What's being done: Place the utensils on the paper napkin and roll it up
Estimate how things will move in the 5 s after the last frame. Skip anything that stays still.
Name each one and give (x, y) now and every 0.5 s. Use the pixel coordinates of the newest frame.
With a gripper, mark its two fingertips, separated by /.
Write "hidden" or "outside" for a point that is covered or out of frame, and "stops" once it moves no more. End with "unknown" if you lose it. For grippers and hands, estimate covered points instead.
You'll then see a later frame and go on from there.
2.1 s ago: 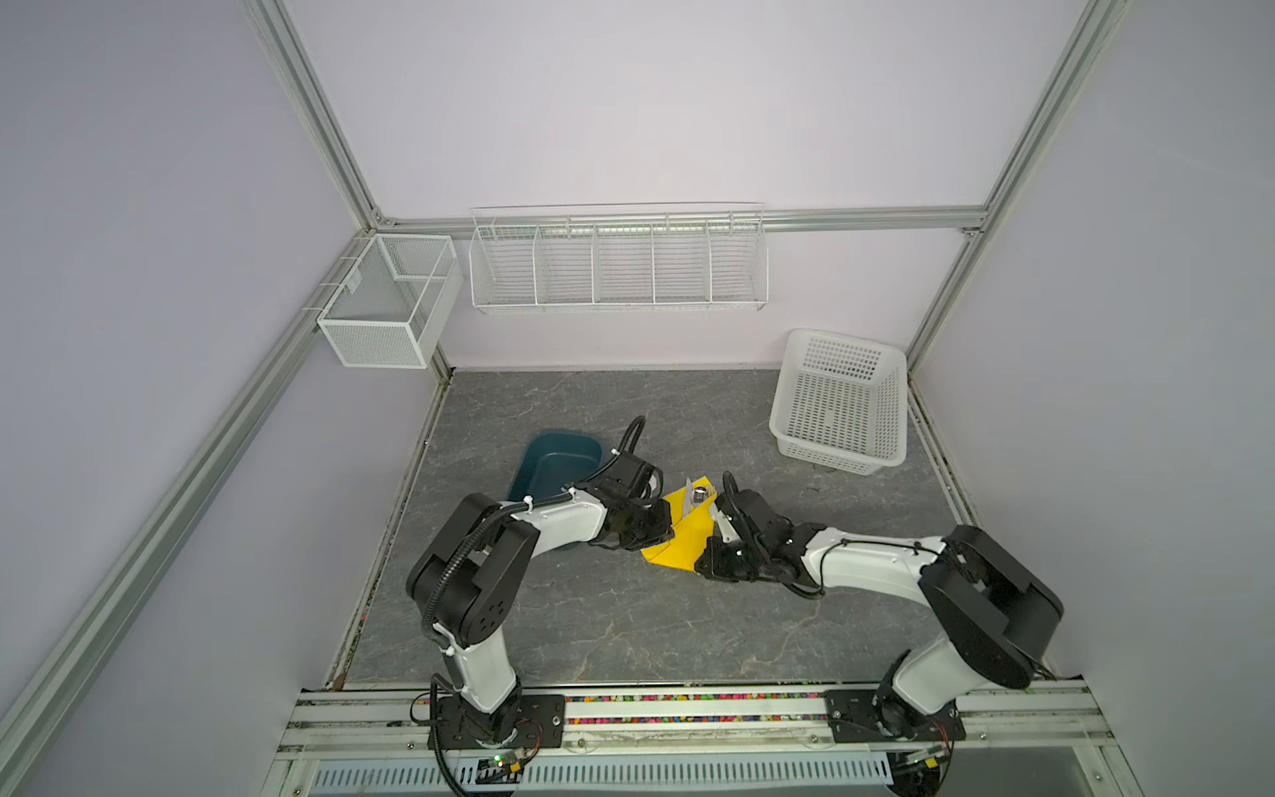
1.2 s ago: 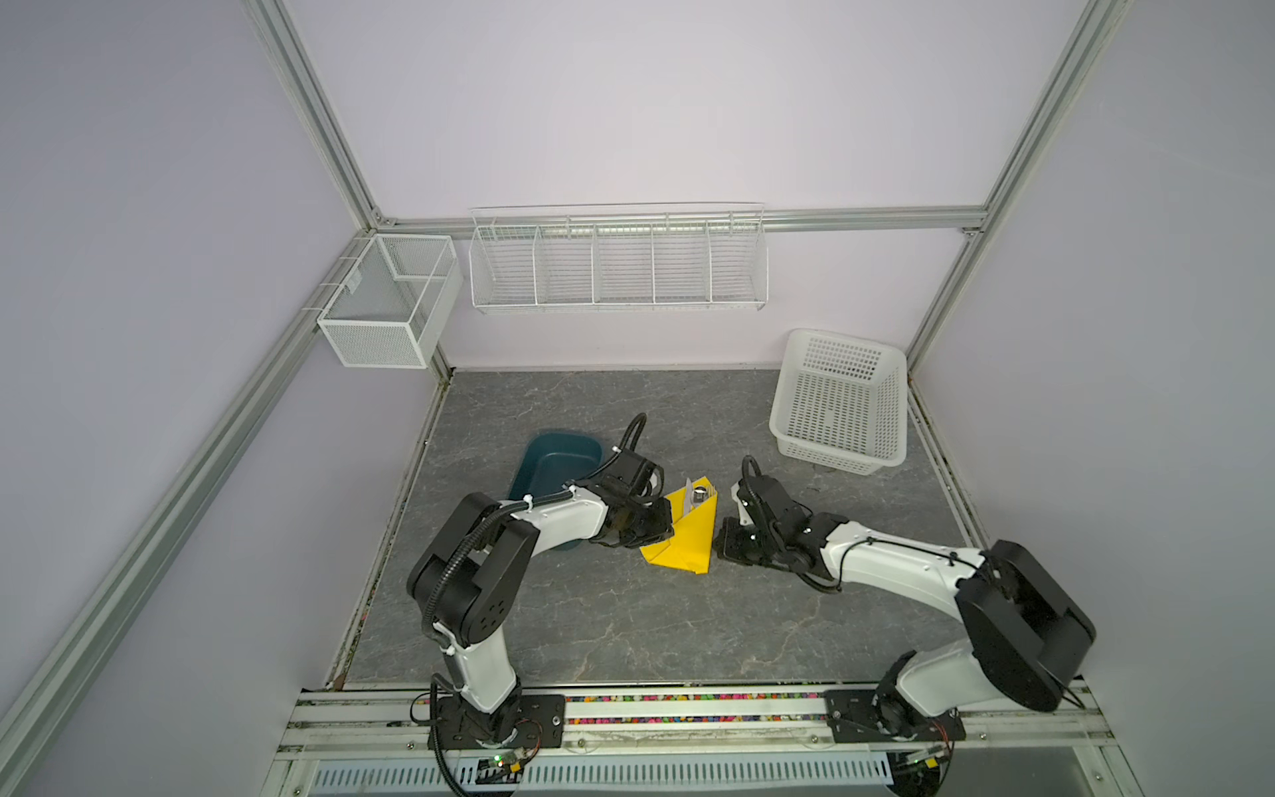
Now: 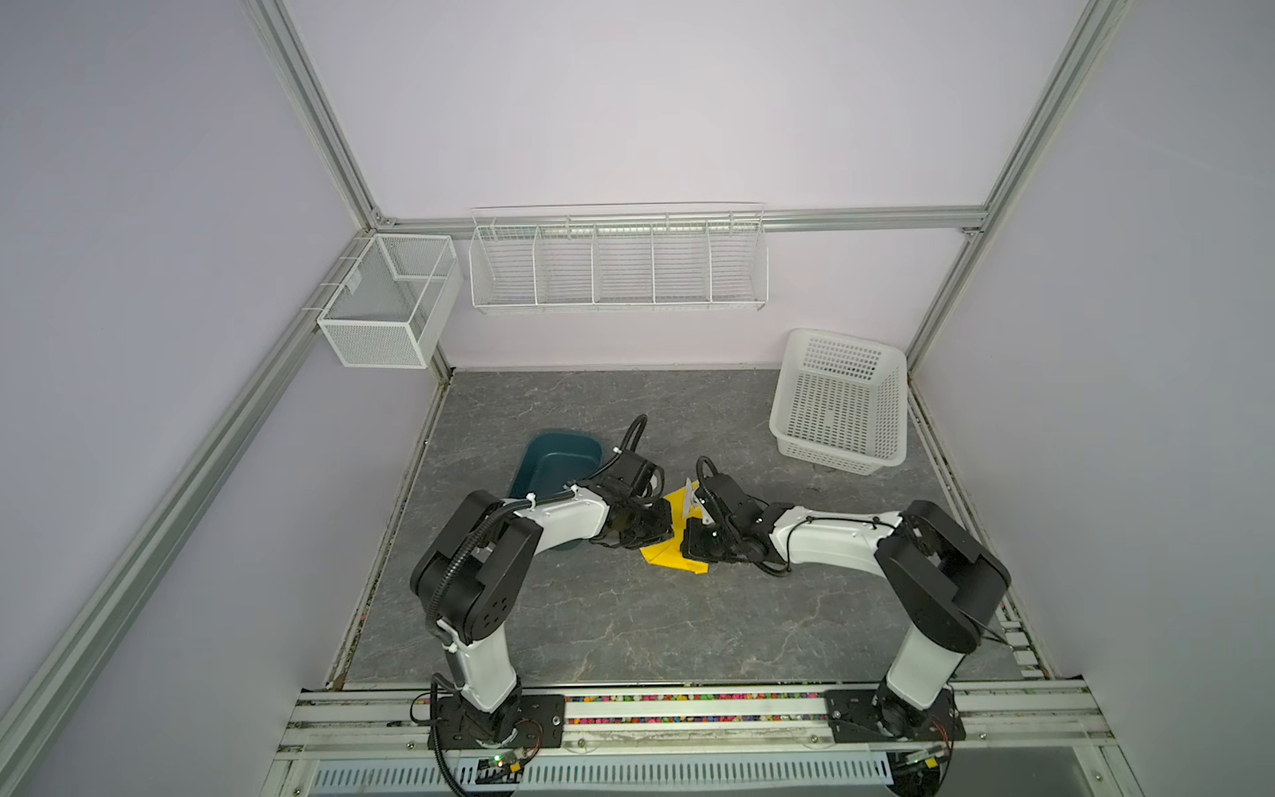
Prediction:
left gripper: (673, 536)/(671, 530) (673, 530)/(671, 522) (653, 527)/(651, 519) (648, 525)/(646, 517) (650, 523)/(648, 515) (660, 523)/(658, 515) (681, 524)/(679, 518) (689, 524)/(687, 518) (689, 524)/(687, 518) (697, 527)/(695, 521) (706, 532)/(704, 526)

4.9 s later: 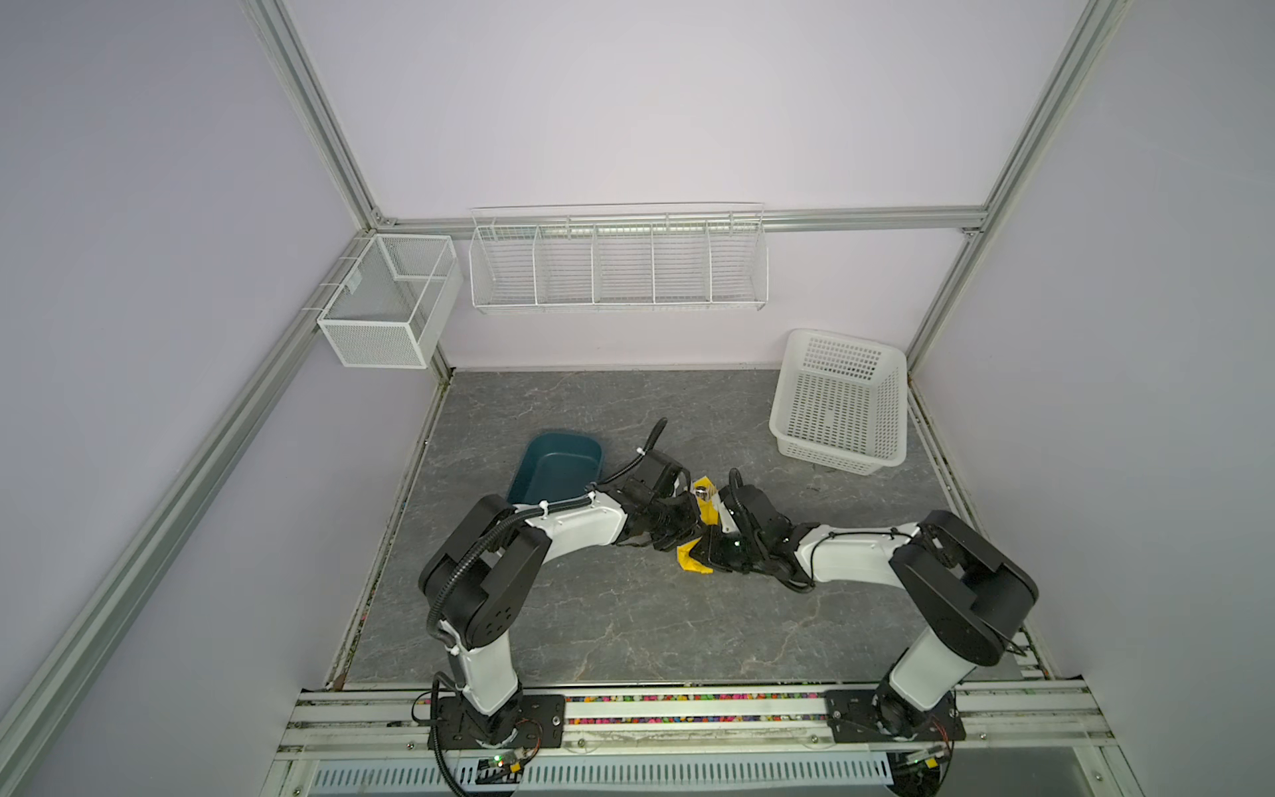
left gripper: (705, 532)/(703, 526) (711, 530)/(710, 524) (716, 530)/(714, 524) (723, 530)/(721, 524) (725, 530)/(723, 524) (727, 527)/(725, 521) (728, 526)/(726, 520) (731, 524)/(729, 518) (731, 527)/(731, 518) (717, 545)/(714, 537) (720, 557)/(716, 549)
right gripper: (687, 556)/(691, 548) (715, 550)/(717, 543) (715, 558)/(717, 552) (714, 556)/(716, 550) (720, 555)/(722, 549) (710, 549)/(712, 541) (706, 546)/(708, 538) (718, 544)/(720, 538) (726, 549)/(728, 543) stops

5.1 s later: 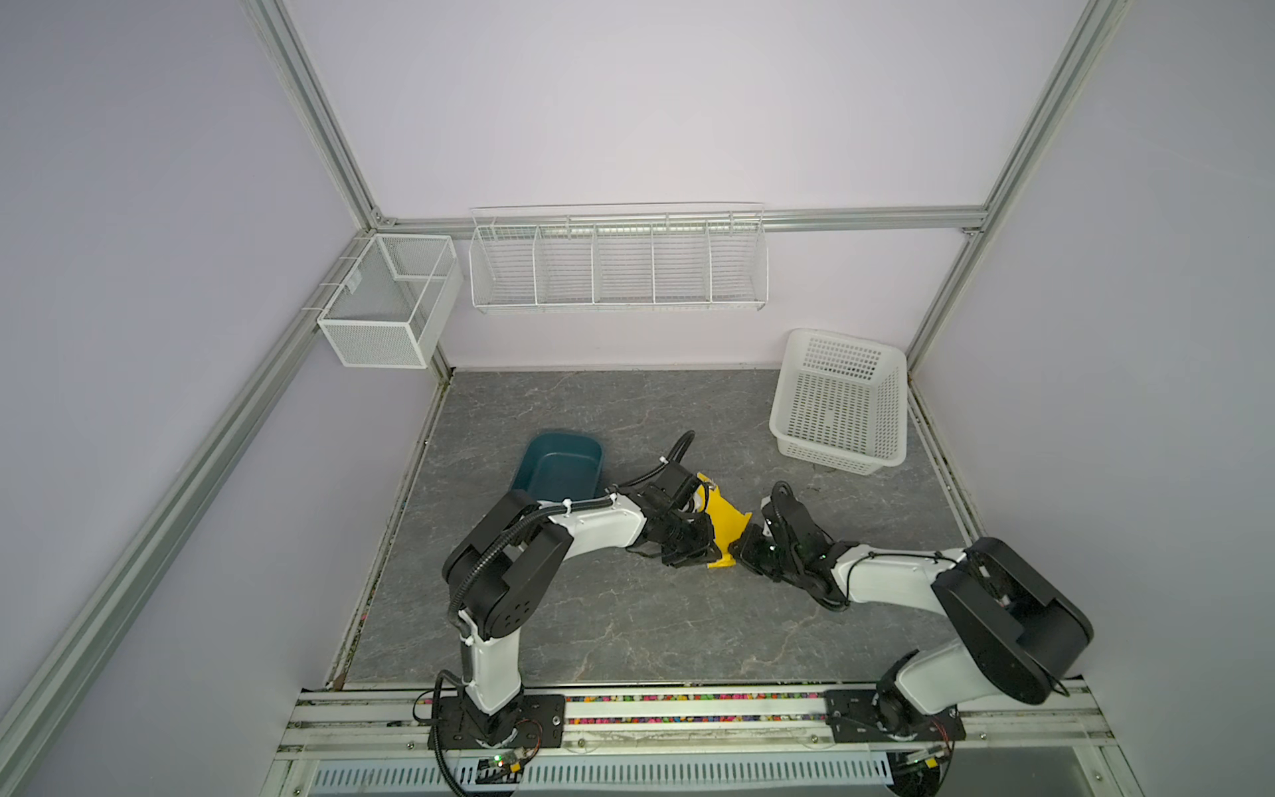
left gripper: (721, 558)/(717, 550) (723, 556)/(719, 550) (723, 556)/(719, 550) (724, 556)/(720, 550) (726, 559)/(722, 552) (729, 562)/(725, 554) (715, 541)/(711, 533) (700, 521)/(697, 513) (685, 500)/(683, 492) (710, 516)/(708, 508) (720, 520)/(718, 513)

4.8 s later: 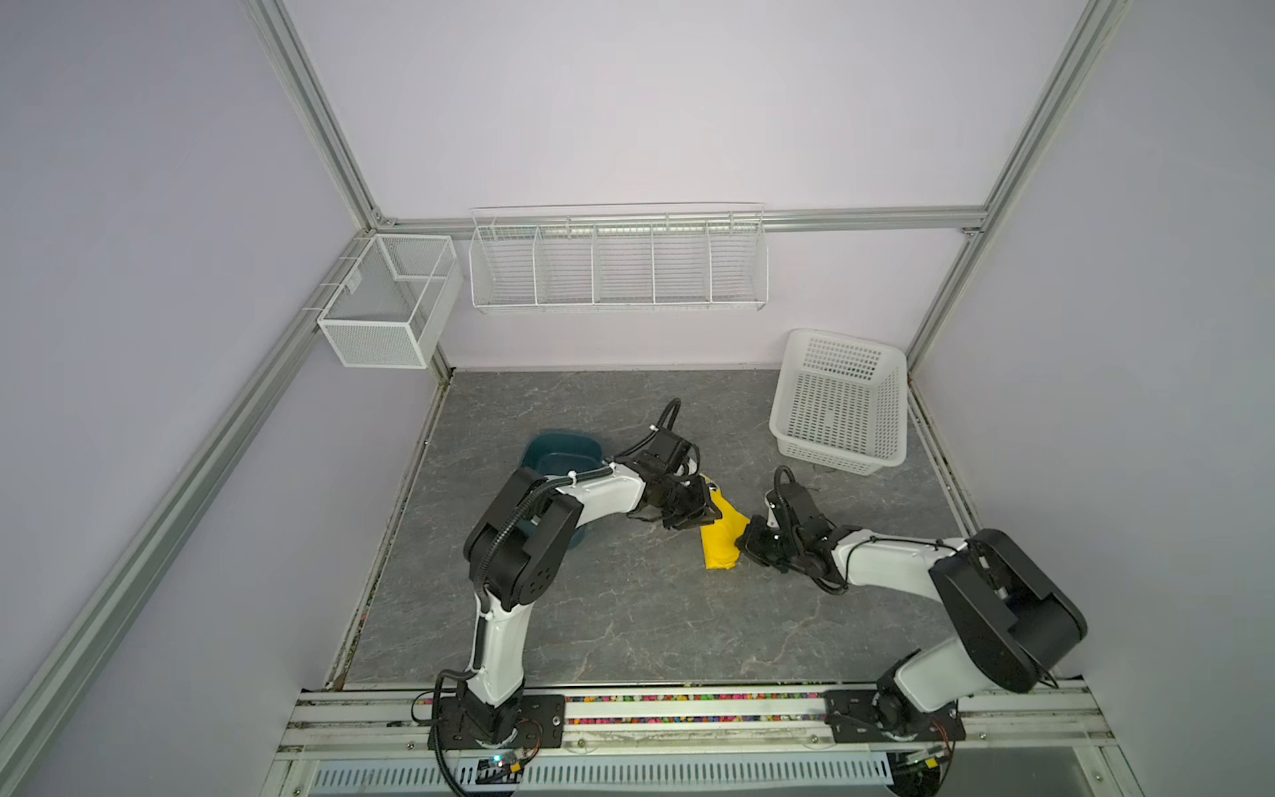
left gripper: (721, 518)/(719, 510) (719, 524)/(715, 518) (717, 526)/(715, 518) (716, 526)/(714, 518) (716, 526)/(714, 518) (715, 527)/(713, 519) (714, 529)/(712, 523) (712, 532)/(710, 525) (712, 532)/(709, 525) (700, 528)/(697, 520) (682, 516)/(681, 506)
right gripper: (733, 542)/(735, 536) (731, 538)/(733, 532) (721, 524)/(723, 518) (718, 522)/(721, 517) (715, 521)/(719, 515) (715, 521)/(719, 515) (719, 525)/(722, 519) (718, 524)/(720, 518) stops

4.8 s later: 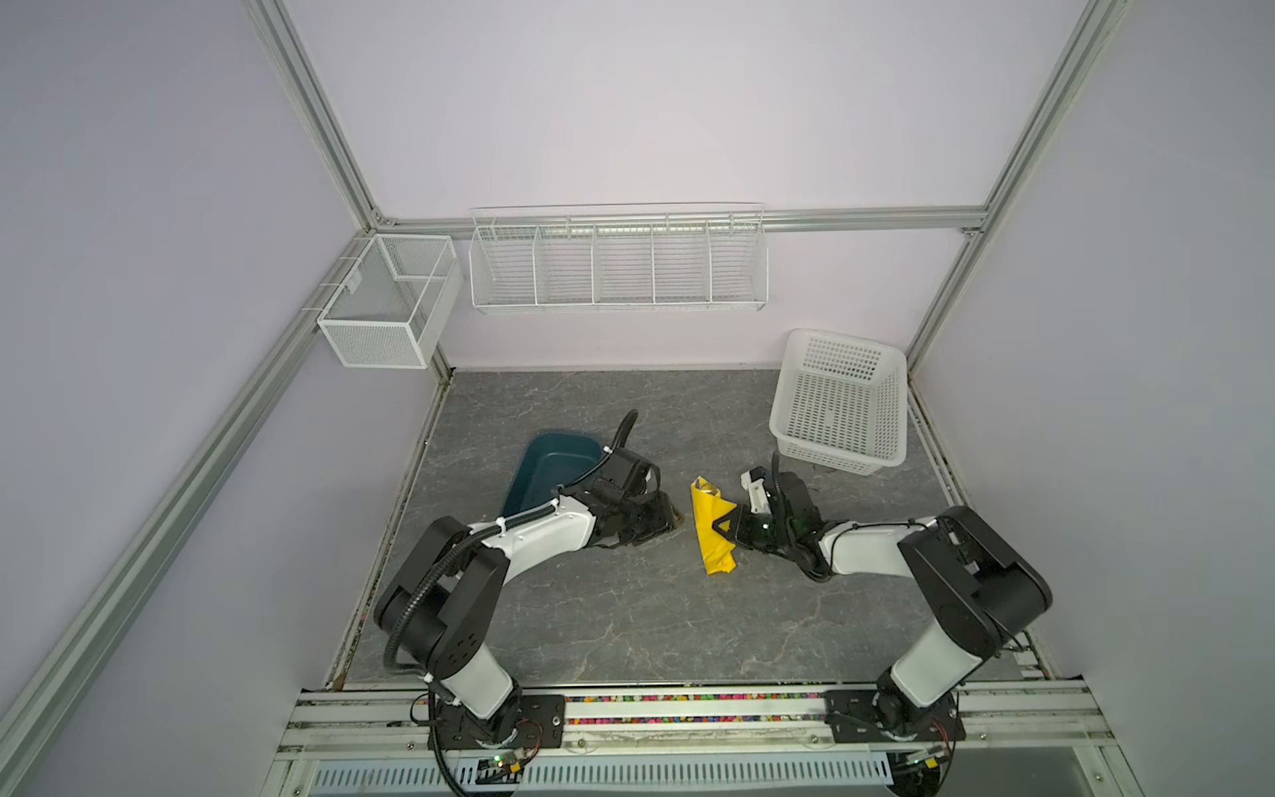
yellow paper napkin: (713, 526) (712, 508) (710, 490) (710, 473) (711, 460) (709, 446) stops
metal fork: (713, 520) (711, 502) (709, 483) (707, 466) (704, 454) (705, 442) (705, 438) stops
metal spoon: (711, 520) (709, 502) (707, 483) (705, 466) (702, 454) (703, 442) (703, 438) stops
left gripper: (681, 524)/(679, 514) (684, 505)/(683, 495) (687, 486)/(686, 476) (690, 469)/(691, 458) (696, 460)/(699, 446) (707, 450)/(711, 438) (707, 444)/(705, 432) (709, 436)/(709, 428) stops
right gripper: (711, 526)/(715, 520) (708, 509)/(712, 503) (706, 492)/(708, 486) (703, 476)/(705, 470) (703, 464)/(705, 458) (703, 452)/(705, 446) (703, 448)/(705, 442) (703, 448)/(705, 442) (705, 448)/(707, 442) (708, 448)/(710, 441) (712, 458)/(714, 450)

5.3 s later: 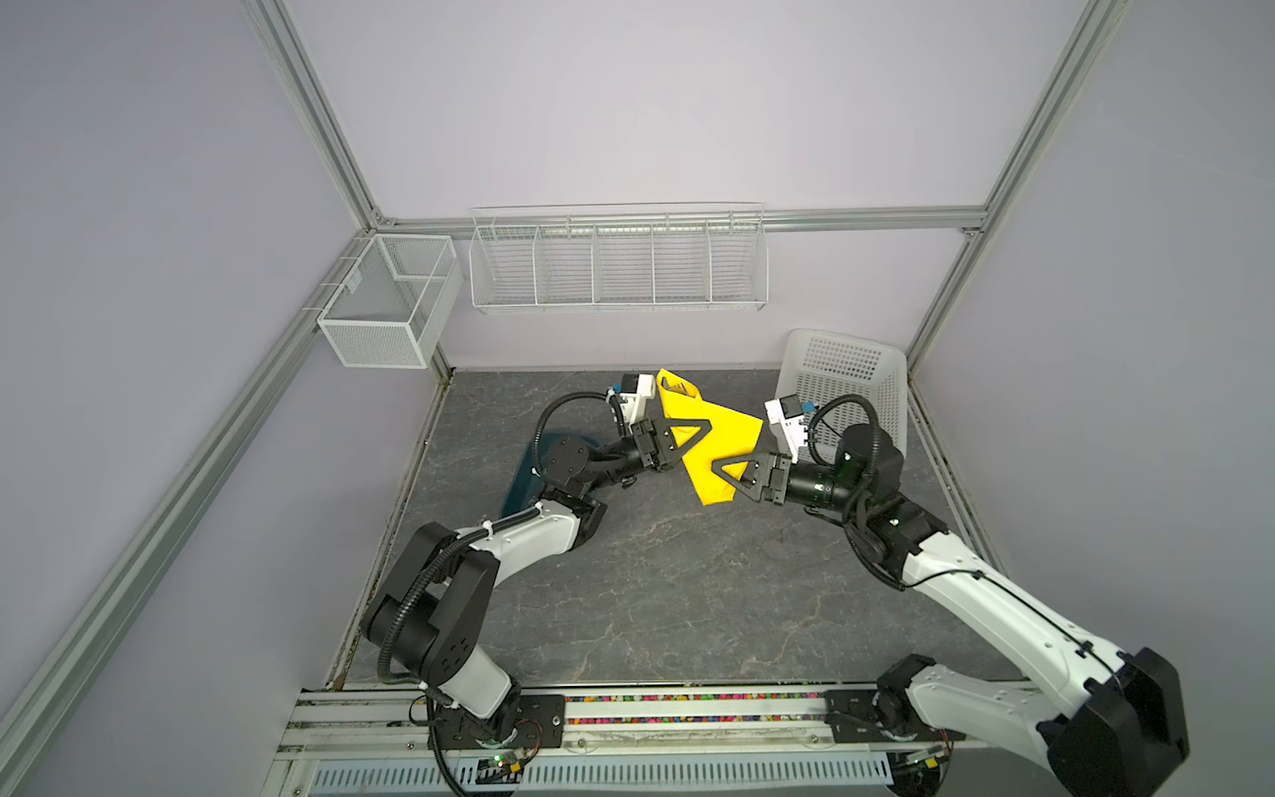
right gripper: (711, 470)/(713, 460) (709, 478)/(711, 470) (730, 469)/(732, 459) (737, 446)/(743, 434) (702, 456)/(704, 447) (693, 459)/(695, 451) (695, 462)/(697, 454) (688, 461)/(690, 454) (700, 472)/(702, 465) (714, 485)/(717, 477) (731, 475)/(737, 464)

